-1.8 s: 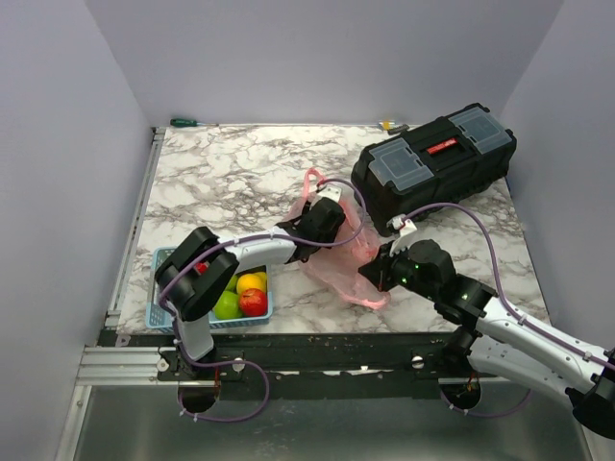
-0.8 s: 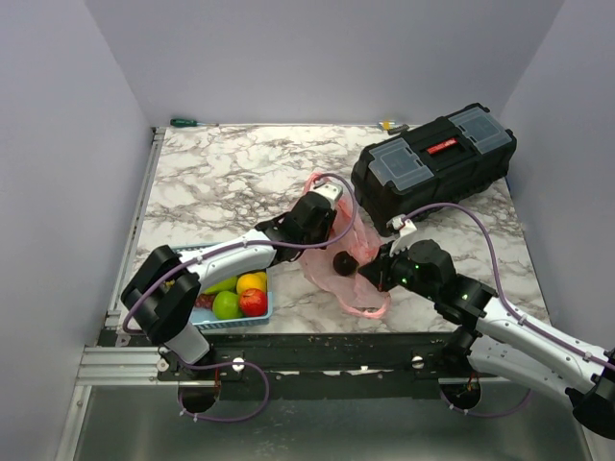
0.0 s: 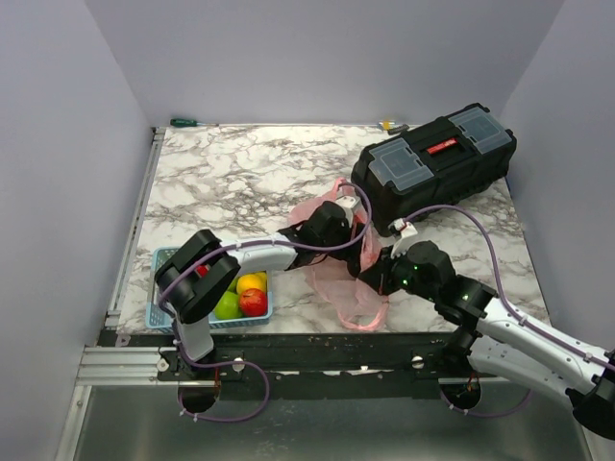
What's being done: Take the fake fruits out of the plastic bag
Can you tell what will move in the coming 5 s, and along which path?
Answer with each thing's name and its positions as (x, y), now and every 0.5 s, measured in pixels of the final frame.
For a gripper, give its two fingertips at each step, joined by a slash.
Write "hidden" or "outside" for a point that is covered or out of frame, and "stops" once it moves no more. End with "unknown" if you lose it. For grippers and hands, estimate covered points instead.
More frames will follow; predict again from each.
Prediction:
pink plastic bag: (342, 255) (343, 258) (344, 258) (338, 254) (338, 254) (338, 254) (339, 254) (343, 252) (335, 242) (335, 252) (333, 258)
dark purple round fruit: (352, 265) (343, 267) (334, 265) (292, 264) (255, 261) hidden hidden hidden hidden hidden hidden
robot's left gripper: (346, 246)/(365, 253) (353, 254)/(366, 260) (340, 248)/(353, 255) (298, 242)/(312, 249) (233, 253)/(250, 253) (228, 247)/(262, 244) (267, 231)/(298, 239) (334, 249)/(350, 261) (321, 238)/(337, 251) (320, 248)/(336, 257) (312, 253)/(325, 260)
robot's right gripper: (360, 275)/(360, 275) (361, 274)/(361, 274) (361, 274)/(361, 274) (360, 274)/(360, 274) (360, 275)/(360, 275) (360, 275)/(360, 275) (360, 275)/(360, 275) (361, 272)/(361, 272) (342, 242)/(342, 242) (350, 265)/(350, 265) (343, 256)/(367, 249)

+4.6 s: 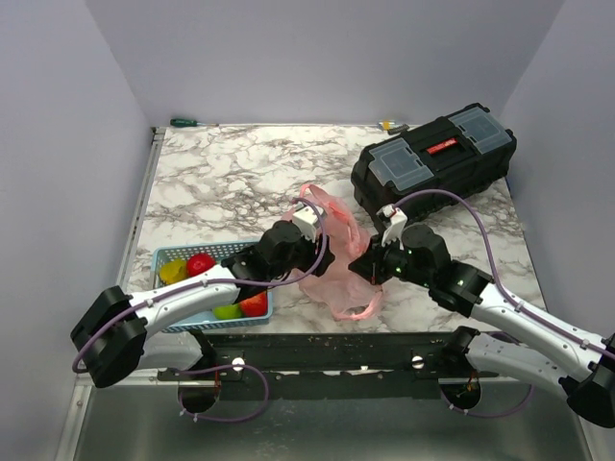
pink plastic bag: (335, 255) (332, 259) (331, 259) (330, 258) (329, 257) (332, 259) (334, 262) (332, 268) (327, 262) (317, 234) (312, 214)
red apple: hidden hidden hidden hidden hidden hidden (316, 275) (314, 262) (285, 245) hidden hidden
robot's left gripper: (318, 247)/(334, 256) (310, 254)/(323, 262) (306, 255)/(321, 263) (312, 254)/(327, 263) (303, 248)/(324, 256) (309, 245)/(335, 253) (307, 254)/(331, 262) (309, 247)/(332, 258) (288, 227)/(314, 239) (228, 238)/(257, 240) (218, 265)/(245, 258)
robot's right gripper: (350, 265)/(350, 265) (341, 249)/(368, 242) (317, 229)/(340, 213) (319, 216)/(319, 216) (319, 218)/(319, 218) (333, 221)/(333, 221) (334, 231)/(334, 231) (330, 235)/(330, 235) (322, 225)/(322, 225) (312, 193)/(312, 193) (305, 183)/(316, 179)

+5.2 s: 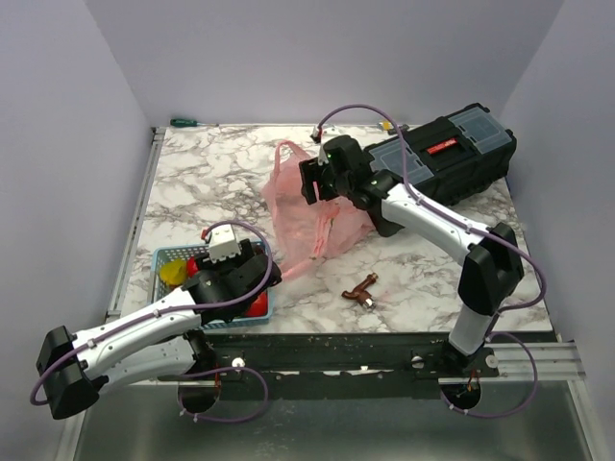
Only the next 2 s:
robot's left gripper: (217, 266)/(244, 258) (206, 259)/(242, 246) (199, 244)/(236, 236) (198, 225)/(235, 225) (172, 220)/(208, 223)
robot's right gripper: (303, 192)/(325, 183) (325, 198)/(354, 188) (359, 211)/(391, 202) (398, 216)/(431, 211) (444, 221)/(475, 217)

